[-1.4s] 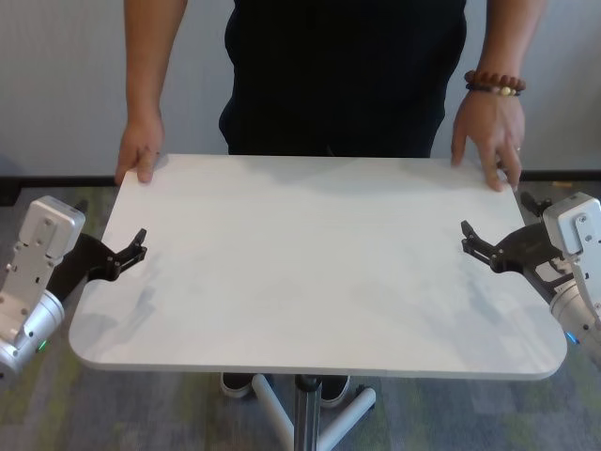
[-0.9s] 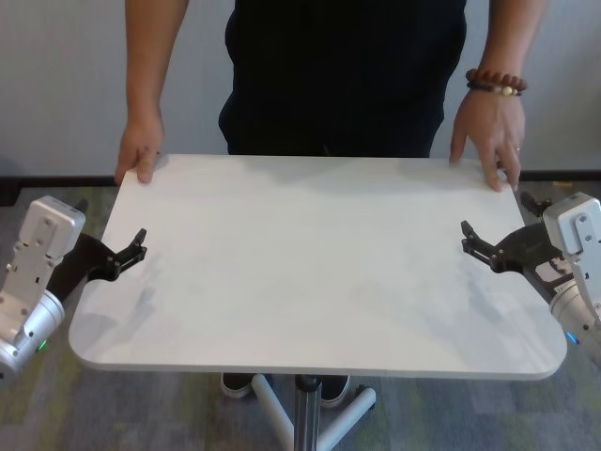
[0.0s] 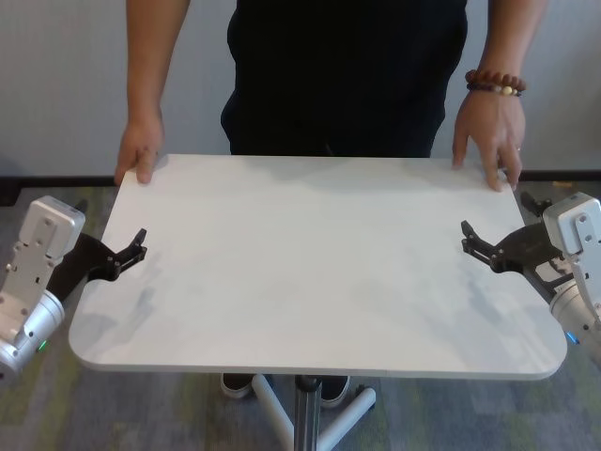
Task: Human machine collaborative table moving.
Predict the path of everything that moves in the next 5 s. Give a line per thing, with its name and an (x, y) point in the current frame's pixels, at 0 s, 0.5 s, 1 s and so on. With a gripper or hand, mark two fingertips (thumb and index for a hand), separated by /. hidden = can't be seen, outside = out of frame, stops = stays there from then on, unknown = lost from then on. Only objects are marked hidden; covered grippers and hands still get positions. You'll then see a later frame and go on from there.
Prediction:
left gripper: (85, 202)/(144, 230) (86, 202)/(145, 231) (88, 202)/(147, 231) (84, 202)/(145, 235) (66, 225)/(128, 265) (40, 277)/(100, 325) (38, 321)/(93, 376) (52, 340)/(102, 393) (66, 358)/(111, 411) (88, 360)/(129, 410) (111, 353)/(148, 401)
right gripper: (524, 195)/(464, 223) (524, 194)/(464, 223) (523, 194)/(463, 223) (516, 204)/(458, 239) (511, 228)/(453, 270) (495, 276)/(444, 330) (489, 311)/(443, 372) (487, 327)/(445, 388) (484, 342)/(448, 403) (488, 345)/(456, 405) (490, 340)/(461, 399)
hand on the right: (457, 165)/(497, 189) (462, 166)/(498, 189) (466, 166)/(498, 189) (475, 170)/(501, 188) (488, 178)/(507, 186) (494, 189)/(518, 199) stops

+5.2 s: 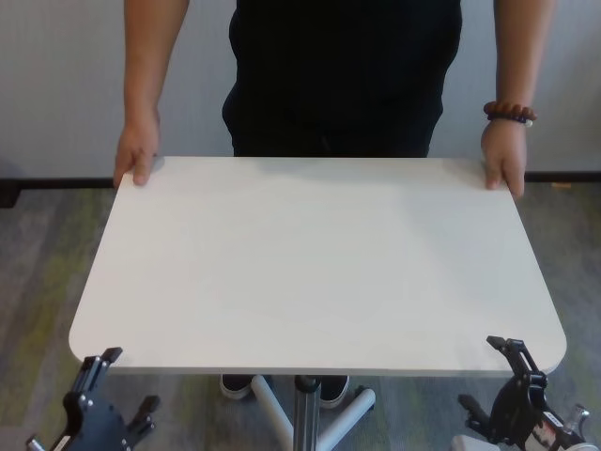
left gripper: (119, 350)/(155, 398) (125, 349)/(160, 394) (132, 347)/(166, 390) (136, 341)/(170, 383) (139, 331)/(173, 372) (147, 324)/(176, 370) (150, 322)/(175, 374) stops
right gripper: (489, 339)/(461, 397) (486, 336)/(460, 393) (483, 333)/(459, 389) (482, 328)/(459, 384) (484, 320)/(459, 376) (480, 318)/(459, 373) (476, 317)/(457, 371) (474, 316)/(455, 369) (470, 313)/(454, 366) (467, 311)/(454, 363) (463, 313)/(453, 364)
hand on the left: (140, 182)/(117, 186) (140, 182)/(118, 186) (140, 182)/(118, 186) (139, 183)/(119, 185) (138, 183)/(119, 184) (134, 182)/(137, 176) (134, 183)/(136, 177) (134, 181)/(137, 176) (130, 180)/(133, 174) stops
hand on the right: (492, 187)/(516, 197) (492, 188)/(516, 197) (492, 190)/(516, 197) (493, 192)/(516, 197) (495, 195)/(516, 199) (512, 213)/(524, 217) (515, 222)/(526, 221) (527, 238)/(536, 234) (523, 234)/(532, 230) stops

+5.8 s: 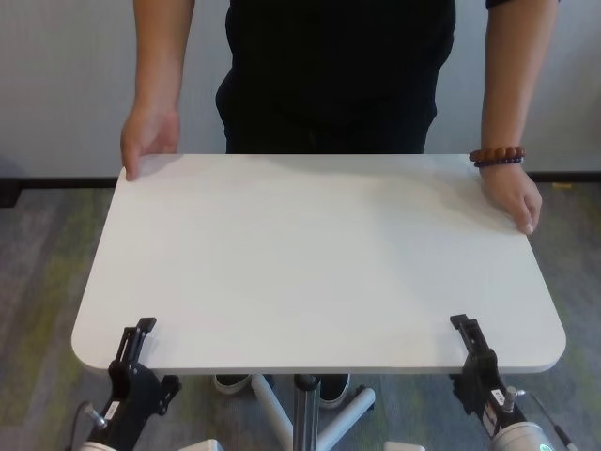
left gripper: (151, 320)/(173, 373) (151, 320)/(173, 373) (151, 320)/(173, 373) (151, 320)/(173, 373) (151, 320)/(173, 373) (151, 320)/(173, 373) (151, 320)/(173, 373) (151, 320)/(173, 373) (154, 323)/(172, 368) (157, 326)/(172, 363) (160, 331)/(171, 355)
hand on the right: (527, 232)/(533, 227) (526, 231)/(533, 226) (526, 231)/(533, 226) (528, 233)/(535, 230) (524, 240)/(532, 237) (521, 244)/(531, 241) stops

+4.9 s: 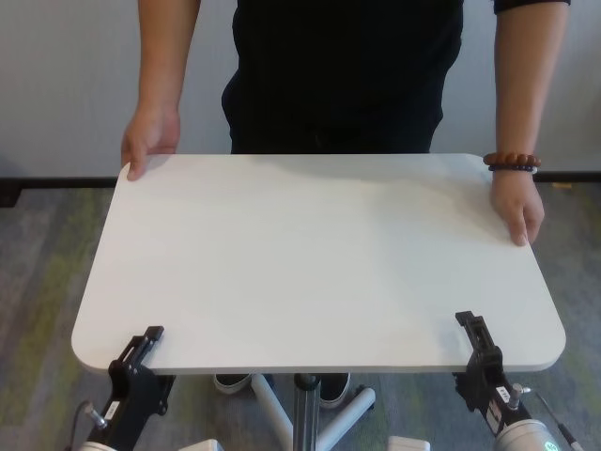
white rolling table: (317, 272) (317, 272) (317, 272) (317, 272) (317, 272) (317, 272) (317, 272) (317, 272) (316, 270) (315, 264) (317, 250)
left gripper: (159, 329)/(172, 359) (160, 332)/(169, 351) (161, 333)/(169, 350) (161, 333)/(169, 350) (161, 333)/(169, 350) (161, 333)/(169, 350) (161, 333)/(169, 350) (161, 333)/(169, 350) (159, 329)/(167, 346) (156, 320)/(165, 338) (158, 304)/(167, 322)
right gripper: (461, 315)/(455, 365) (461, 315)/(455, 365) (461, 315)/(455, 365) (460, 320)/(455, 358) (458, 325)/(456, 350) (458, 327)/(456, 347) (458, 328)/(456, 345) (458, 328)/(456, 345) (457, 325)/(454, 341) (455, 316)/(452, 334) (458, 301)/(455, 319)
hand on the left: (132, 179)/(130, 174) (132, 179)/(130, 174) (133, 178)/(129, 174) (124, 190)/(117, 193) (114, 204)/(106, 212) (117, 211)/(105, 214) (119, 217)/(103, 216) (121, 217)/(104, 216) (122, 215)/(104, 213) (122, 208)/(102, 206) (125, 192)/(103, 191)
hand on the right: (521, 244)/(531, 241) (521, 244)/(531, 241) (521, 244)/(531, 241) (521, 244)/(531, 241) (521, 244)/(531, 241) (521, 244)/(531, 240) (521, 244)/(531, 240) (521, 244)/(531, 240) (519, 241)/(529, 237) (518, 233)/(529, 229) (522, 218)/(533, 215)

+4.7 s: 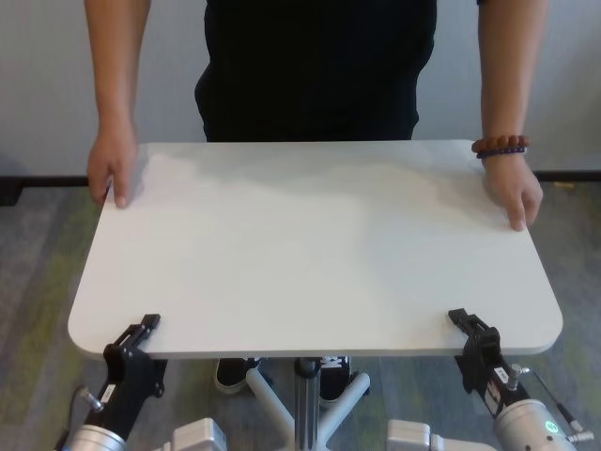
white rolling table: (315, 260) (319, 242) (324, 233) (325, 224) (320, 214) (316, 212) (309, 212) (306, 211) (304, 211) stops
left gripper: (155, 317)/(164, 335) (160, 295)/(168, 313) (166, 281)/(175, 300) (173, 267)/(181, 286) (192, 257)/(199, 275) (198, 255)/(206, 272) (198, 256)/(206, 272) (198, 258)/(206, 273) stops
right gripper: (454, 312)/(452, 330) (460, 293)/(457, 311) (463, 284)/(460, 302) (462, 272)/(459, 290) (452, 257)/(449, 275) (448, 246)/(445, 264) (443, 238)/(440, 255) (441, 235)/(438, 251) (439, 233)/(436, 250) stops
hand on the left: (121, 205)/(100, 203) (128, 184)/(105, 183) (136, 169)/(114, 170) (139, 157)/(117, 158) (141, 151)/(118, 153) (142, 153)/(117, 156) (136, 156)/(112, 158) (134, 158)/(109, 160) (132, 158)/(107, 161) stops
hand on the right: (518, 228)/(529, 225) (525, 210)/(535, 209) (530, 202)/(540, 200) (528, 191)/(538, 192) (518, 174)/(527, 177) (506, 165)/(516, 170) (491, 161)/(503, 167) (486, 159)/(497, 164) (481, 159)/(493, 163) (475, 159)/(488, 164) (472, 161)/(485, 164)

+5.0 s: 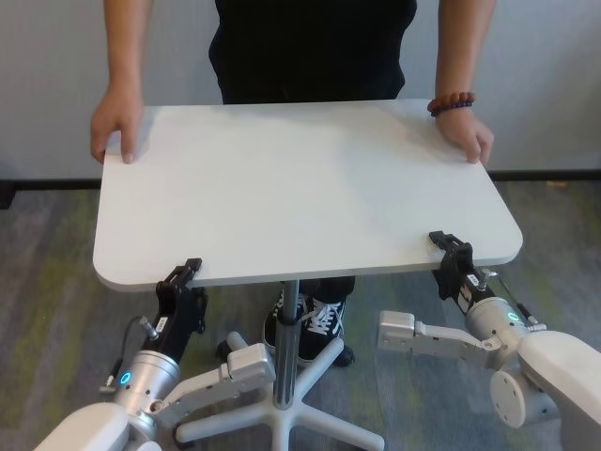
white rolling table: (300, 212) (303, 212) (303, 212) (313, 211) (328, 209) (333, 207) stops
left gripper: (196, 261)/(205, 276) (195, 260)/(204, 275) (195, 260)/(203, 275) (206, 258)/(213, 274) (223, 255)/(229, 271) (226, 254)/(231, 270) (225, 254)/(231, 270) (223, 253)/(229, 269) (219, 253)/(225, 269) stops
hand on the left: (128, 161)/(103, 163) (130, 158)/(106, 159) (131, 158)/(106, 159) (142, 158)/(117, 160) (159, 158)/(135, 160) (166, 155)/(143, 157) stops
hand on the right: (472, 161)/(485, 164) (478, 161)/(489, 165) (479, 162)/(491, 166) (488, 161)/(500, 165) (502, 158)/(514, 162) (509, 160)/(521, 164) stops

